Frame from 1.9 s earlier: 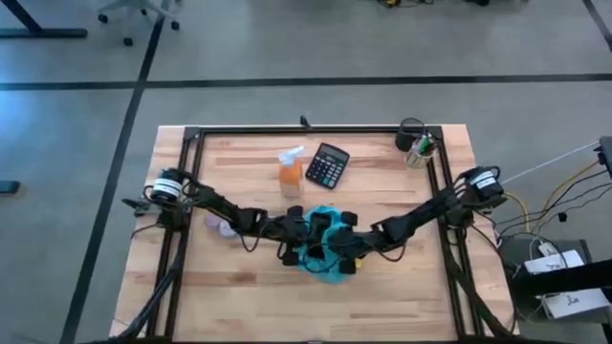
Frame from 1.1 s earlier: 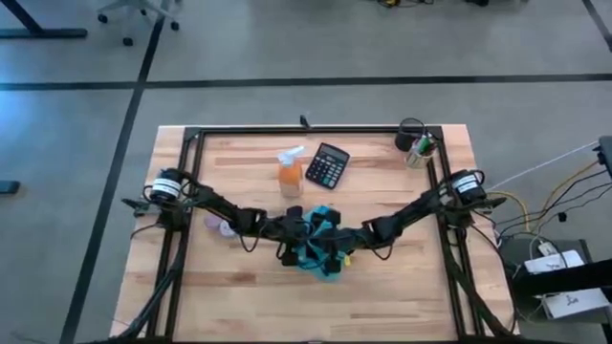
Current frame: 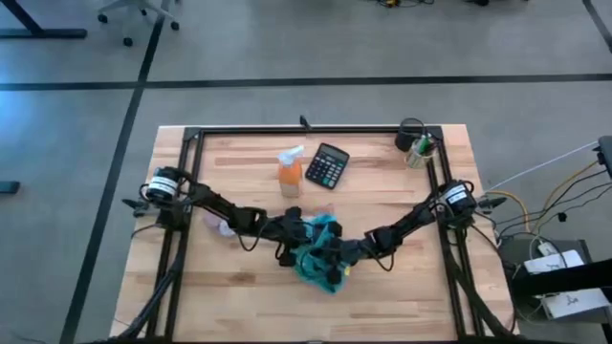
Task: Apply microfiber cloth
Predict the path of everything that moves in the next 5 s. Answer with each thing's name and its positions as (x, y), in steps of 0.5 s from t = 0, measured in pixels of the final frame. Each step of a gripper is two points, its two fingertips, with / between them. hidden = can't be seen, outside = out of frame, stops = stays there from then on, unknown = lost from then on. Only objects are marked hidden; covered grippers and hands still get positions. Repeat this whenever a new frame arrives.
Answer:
teal microfiber cloth: (318, 253) (319, 244) (323, 235) (322, 246) (321, 256) stops
black smartphone: (318, 236) (319, 230) (322, 227) (324, 236) (325, 245) (326, 246) stops
left gripper: (316, 235)/(315, 239) (317, 230)/(316, 234) (317, 230)/(316, 234) (318, 235)/(317, 239) (320, 240)/(319, 244) (323, 243)/(321, 247) (325, 246)/(323, 250) stops
right gripper: (310, 250)/(310, 253) (314, 241)/(314, 244) (324, 217)/(323, 220) (322, 234)/(321, 237) (320, 251)/(319, 254) (323, 255)/(322, 258) (326, 259)/(325, 262) (321, 261)/(320, 263) (311, 260)/(310, 263) (317, 256)/(316, 259) (323, 256)/(322, 259)

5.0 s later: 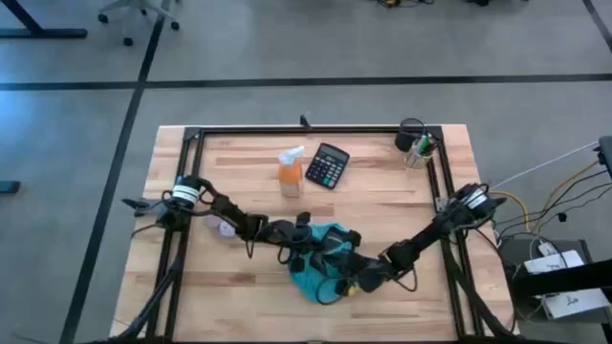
right gripper: (323, 256)/(322, 259) (338, 260)/(337, 263) (320, 243)/(319, 246) (333, 251)/(332, 254) (339, 258)/(339, 261) (324, 262)/(323, 265) (324, 264)/(323, 267) (324, 266)/(323, 269) (326, 264)/(325, 267) (319, 254)/(318, 257) (327, 244)/(326, 247)

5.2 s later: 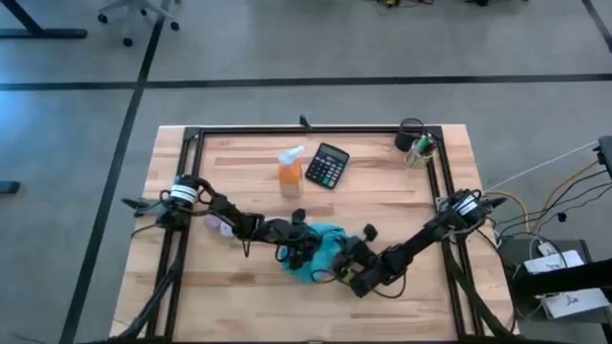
teal microfiber cloth: (315, 252) (314, 250) (314, 250) (315, 253) (316, 256) (316, 258) (314, 260) (318, 262) (322, 261) stops
right gripper: (337, 240)/(336, 243) (328, 233)/(327, 236) (329, 232)/(328, 235) (331, 239)/(330, 242) (332, 245)/(331, 248) (332, 253)/(331, 255) (323, 263)/(322, 266) (331, 275)/(330, 278) (354, 277)/(354, 284) (352, 270)/(352, 282) (334, 257)/(337, 271)

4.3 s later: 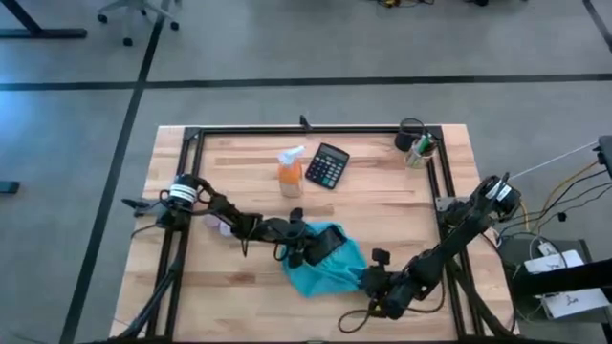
black smartphone: (324, 245) (322, 245) (319, 245) (318, 245) (319, 243) (326, 242) (355, 240) (388, 238) (406, 234) (412, 231) (415, 227)
right gripper: (359, 275)/(359, 287) (341, 262)/(343, 275) (323, 249)/(328, 264) (313, 240)/(319, 256) (315, 237)/(320, 254) (324, 234)/(328, 252) (350, 231)/(350, 249) (384, 227)/(376, 244) (406, 224)/(394, 238) (414, 222)/(401, 234) (419, 219)/(404, 230)

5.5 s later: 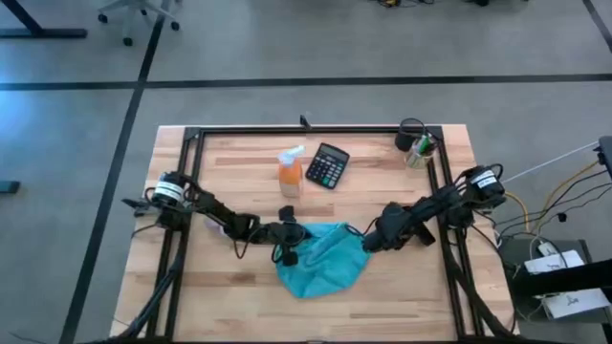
teal microfiber cloth: (321, 258) (322, 257) (320, 260) (316, 264) (312, 267) (304, 245) (301, 235) stops
left gripper: (313, 236)/(304, 245) (313, 236)/(304, 245) (310, 241)/(301, 249) (304, 254)/(295, 260) (294, 281)/(285, 283) (292, 282)/(287, 284) (291, 280)/(288, 283) (295, 261)/(292, 264) (300, 230)/(297, 233) (295, 211)/(293, 214) (281, 199)/(280, 202)
right gripper: (424, 218)/(407, 227) (422, 213)/(404, 226) (397, 220)/(385, 234) (357, 237)/(354, 250) (318, 267)/(319, 274) (305, 244)/(305, 249) (307, 239)/(307, 242) (315, 232)/(316, 236) (309, 208)/(309, 211) (314, 195)/(315, 198) (336, 194)/(337, 196)

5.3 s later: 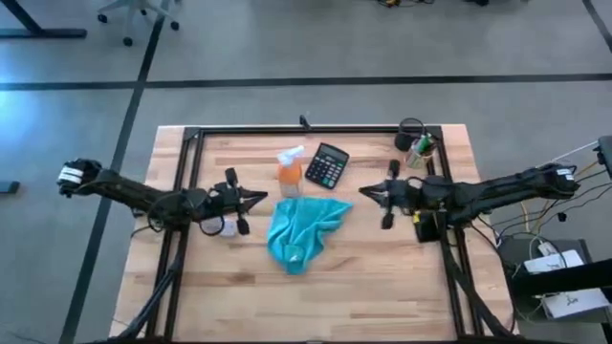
left gripper: (268, 193)/(267, 196) (255, 193)/(254, 195) (251, 210)/(251, 212) (248, 211)/(247, 213) (245, 211)/(244, 213) (246, 213)/(245, 215) (248, 215)/(247, 217) stops
right gripper: (359, 189)/(360, 192) (377, 190)/(377, 193) (382, 196)/(382, 199) (382, 199)/(382, 201) stops

